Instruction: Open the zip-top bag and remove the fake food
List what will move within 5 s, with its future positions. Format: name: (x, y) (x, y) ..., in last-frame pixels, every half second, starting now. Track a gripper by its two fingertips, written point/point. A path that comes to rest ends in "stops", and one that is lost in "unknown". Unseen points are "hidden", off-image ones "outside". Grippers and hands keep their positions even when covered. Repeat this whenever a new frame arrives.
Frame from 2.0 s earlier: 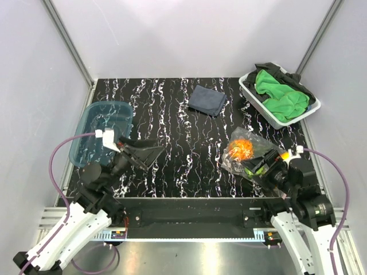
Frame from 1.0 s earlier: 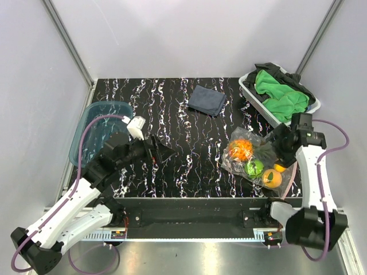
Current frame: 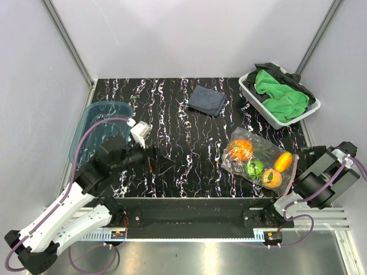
clear zip-top bag: (259, 160) (256, 159) (254, 159) (252, 158) (252, 158) (252, 158) (252, 158) (250, 155) (243, 152) (239, 146) (243, 146)
dark purple fake fruit: (261, 148) (259, 147) (257, 145) (255, 145) (254, 145) (254, 144) (254, 144) (250, 143) (240, 141) (232, 136) (234, 137)
orange fake peach: (272, 179) (271, 176) (270, 174) (267, 174) (267, 174) (266, 173) (266, 173) (265, 168) (259, 164) (251, 157) (254, 158)
yellow fake mango: (283, 162) (280, 158) (278, 155) (276, 156) (276, 156) (276, 156) (276, 156) (271, 147) (262, 141) (249, 133) (243, 143)
small fake pineapple: (244, 151) (242, 150) (240, 149) (238, 149) (237, 149) (237, 149) (237, 149) (233, 150) (225, 151) (222, 151) (228, 155)
green fake fruit: (254, 168) (252, 167) (251, 166) (248, 166) (247, 166) (246, 166) (246, 166) (245, 165) (239, 165) (235, 162) (244, 164)
robot's left gripper: (162, 154)/(175, 162) (166, 153)/(179, 161) (168, 155)/(180, 163) (167, 158)/(179, 166) (168, 159)/(179, 168) (167, 161)/(178, 170) (167, 162)/(177, 171) (170, 161)/(181, 169) (177, 144)/(189, 151) (190, 127)/(202, 133) (213, 107)/(222, 114)
robot's right gripper: (296, 155)/(298, 173) (293, 147)/(292, 161) (290, 150)/(289, 160) (288, 154)/(287, 159) (287, 152)/(286, 155) (289, 157)/(289, 163) (287, 153)/(287, 158) (285, 151)/(285, 151) (272, 134)/(272, 134) (262, 120)/(262, 120) (251, 120)/(251, 120)

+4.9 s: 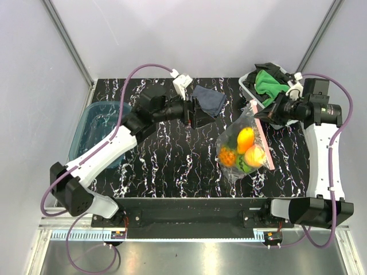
clear zip-top bag: (244, 144) (242, 149) (240, 151) (239, 151) (239, 151) (239, 151) (237, 150) (236, 151) (236, 152) (234, 152) (232, 151)
dark purple fake fruit: (235, 137) (232, 137) (229, 138) (228, 139) (228, 140) (227, 140) (225, 140) (224, 141) (224, 142) (224, 141) (222, 139)
orange fake peach: (255, 156) (252, 161) (251, 163) (250, 163) (252, 163) (253, 162) (250, 162) (250, 163) (250, 164) (247, 165) (243, 165)
yellow fake mango: (245, 140) (237, 151) (233, 154) (232, 155) (233, 156) (233, 157) (231, 157) (231, 158) (231, 159) (229, 159) (227, 157)
small fake pineapple: (229, 154) (227, 157) (225, 159) (224, 159) (222, 159) (220, 158) (218, 157) (217, 157) (217, 157) (216, 156) (215, 154)
green fake fruit: (244, 163) (244, 167) (242, 167) (241, 166) (241, 166) (239, 165) (237, 164) (236, 164) (236, 165) (233, 165) (229, 164)
robot's left gripper: (205, 113)/(215, 120) (226, 110)/(232, 116) (236, 111)/(237, 116) (234, 119)/(234, 123) (232, 122)/(233, 125) (231, 123)/(231, 123) (232, 125)/(232, 126) stops
robot's right gripper: (256, 116)/(256, 116) (246, 125)/(246, 125) (240, 127)/(240, 127) (239, 128)/(239, 128) (236, 127)/(240, 128) (233, 121)/(233, 121) (233, 121)/(233, 121) (231, 118)/(235, 121) (232, 120)/(233, 120) stops

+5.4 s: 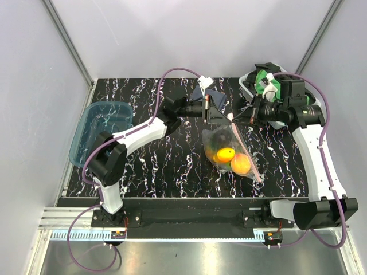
clear zip-top bag: (231, 151) (225, 142) (221, 137) (222, 139) (222, 144) (222, 144) (222, 144) (222, 144) (224, 147) (227, 150) (236, 151)
dark purple fake fruit: (221, 137) (218, 131) (215, 127) (216, 129) (216, 133) (215, 133) (216, 132) (218, 133) (223, 136) (226, 139) (235, 139)
orange fake peach: (241, 164) (235, 157) (228, 153) (229, 156) (231, 159) (231, 160) (229, 160) (227, 160) (226, 165) (228, 169) (236, 169)
yellow fake mango: (225, 155) (219, 148) (215, 143) (215, 146) (217, 149) (216, 150) (216, 149) (215, 149) (215, 153) (218, 157) (226, 156)
small fake pineapple: (214, 152) (213, 148) (211, 145) (211, 147) (212, 150) (211, 150) (211, 150) (211, 149) hidden (231, 155) (239, 157)
green fake fruit: (227, 163) (223, 156) (219, 154) (219, 155) hidden hidden hidden hidden hidden hidden (240, 175)
robot's left gripper: (231, 121)/(231, 121) (224, 111)/(224, 111) (220, 105)/(220, 105) (220, 110)/(220, 110) (221, 116)/(221, 116) (221, 116)/(221, 116) (223, 118)/(223, 118) (218, 113)/(226, 115) (215, 127)/(227, 133) (220, 135)/(222, 136) (230, 130)/(230, 130)
robot's right gripper: (234, 122)/(234, 122) (236, 132)/(236, 132) (240, 160)/(240, 160) (237, 163)/(245, 167) (240, 139)/(250, 144) (233, 142)/(239, 145) (230, 144)/(234, 145) (234, 139)/(234, 139) (237, 138)/(237, 138) (239, 143)/(239, 143) (254, 142)/(254, 142)

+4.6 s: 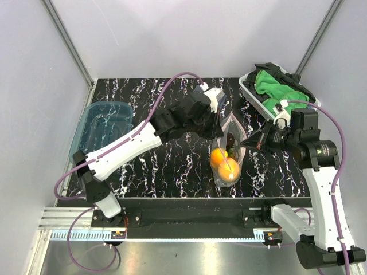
clear zip-top bag: (228, 151) (238, 151) (237, 154) (235, 155) (233, 156) (230, 156) (229, 156) (230, 155) (233, 155) stops
dark purple fake fruit: (228, 140) (237, 139) (234, 143) (234, 143) (234, 143) hidden hidden hidden (216, 124) (171, 120) (122, 134)
orange fake peach: (229, 170) (238, 168) (239, 173) (237, 172) (233, 169) (227, 165) (224, 162) (225, 164) (231, 168) (236, 171) (235, 170)
yellow fake mango: (218, 158) (229, 156) (228, 161) (227, 159) (225, 157) (222, 154) (220, 153) (220, 154) (223, 158) stops
small fake pineapple: (232, 156) (241, 157) (240, 160) (239, 159) (238, 158) (238, 160) (238, 160) (237, 160) (238, 156) (238, 153) (237, 152)
green fake fruit: hidden (240, 175) (244, 178) (243, 177) (240, 176) (235, 174) (231, 173) (232, 174) (238, 176) (242, 176) (242, 176)
robot's left gripper: (223, 135)/(223, 135) (227, 133)/(227, 133) (227, 130)/(233, 132) (235, 142)/(236, 142) (232, 138)/(235, 138) (228, 135)/(239, 138) (223, 137)/(239, 142) (225, 138)/(236, 142) (229, 133)/(240, 139) (167, 114)/(178, 117) (108, 140)/(119, 134)
robot's right gripper: (241, 144)/(241, 144) (253, 143)/(253, 143) (245, 148)/(245, 148) (244, 144)/(244, 144) (243, 142)/(243, 142) (242, 141)/(242, 141) (241, 140)/(241, 140) (243, 141)/(243, 141) (248, 142)/(248, 142) (247, 142)/(247, 142) (245, 141)/(245, 141)

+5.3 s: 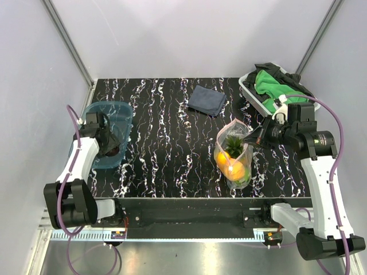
clear zip-top bag: (233, 154) (233, 154) (233, 154) (232, 153) (233, 155) (232, 156) (231, 156) (231, 157) (231, 158) (228, 158) (224, 157)
orange fake peach: (235, 170) (235, 170) (234, 169) (233, 169) (235, 170) (235, 170) (235, 170) (234, 168) (233, 167) (230, 157) (215, 131)
yellow fake mango: (224, 160) (224, 159) (223, 160) (222, 158) (222, 160) (221, 162) (220, 165) hidden hidden hidden (209, 162)
small fake pineapple: (236, 151) (236, 151) (236, 151) (236, 152) (238, 155) (239, 157) (239, 157) (239, 156) (239, 155) (234, 155) (223, 156)
green fake fruit: (241, 176) (241, 175) (241, 175) (241, 174) (243, 175) (244, 172) (244, 172) (244, 172) (243, 172) (236, 173) (222, 177)
robot's left gripper: (107, 154)/(117, 146) (105, 160)/(120, 148) (159, 133)/(171, 129) (232, 138)/(235, 140) (236, 146)/(239, 147) (231, 155)/(239, 160) (226, 160)/(240, 169) (224, 164)/(238, 174) (227, 164)/(236, 171) (222, 160)/(231, 167) (221, 132)/(231, 139)
robot's right gripper: (244, 140)/(244, 140) (243, 139)/(243, 139) (243, 139)/(243, 139) (244, 138)/(244, 138) (243, 140)/(243, 140) (243, 138)/(243, 138) (243, 139)/(243, 139) (244, 144)/(244, 144) (244, 144)/(244, 144) (242, 144)/(242, 144) (243, 148)/(243, 148)

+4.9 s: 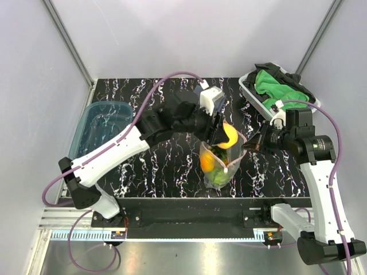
clear zip-top bag: (222, 156) (229, 157) (236, 158) (241, 159) (242, 158) (241, 158) (238, 158) (236, 160) (235, 163) (234, 165) (235, 167)
orange fake peach: (226, 136) (191, 118) (151, 103) (125, 118) (118, 125) (121, 119) (121, 122) stops
yellow fake mango: (207, 162) (215, 164) (226, 167) (234, 168) (235, 168) (235, 167) (232, 166) (230, 168) (228, 169) stops
small fake pineapple: (221, 156) (227, 156) (236, 156) (244, 156) (246, 156) (245, 156) (243, 156) (244, 159) (243, 161) (243, 164) (243, 165)
green fake fruit: (218, 176) (229, 177) (243, 178) (253, 179) (254, 179) (254, 179) (251, 179) (249, 180) (245, 181) (241, 183) (241, 183)
robot's left gripper: (219, 133)/(228, 140) (220, 122)/(230, 128) (140, 104)/(152, 101) (108, 121)/(118, 115) (108, 132)/(121, 124) (124, 131)/(138, 124) (217, 127)/(220, 128) (238, 148)/(239, 149) (228, 154)/(236, 159) (220, 155)/(233, 164) (219, 159)/(231, 167)
robot's right gripper: (243, 147)/(243, 147) (247, 146)/(247, 146) (257, 141)/(257, 141) (259, 140)/(259, 140) (258, 140)/(258, 140) (254, 139)/(254, 139) (249, 139)/(249, 139) (250, 142)/(250, 142) (249, 145)/(249, 145) (249, 146)/(249, 146) (248, 149)/(248, 149)

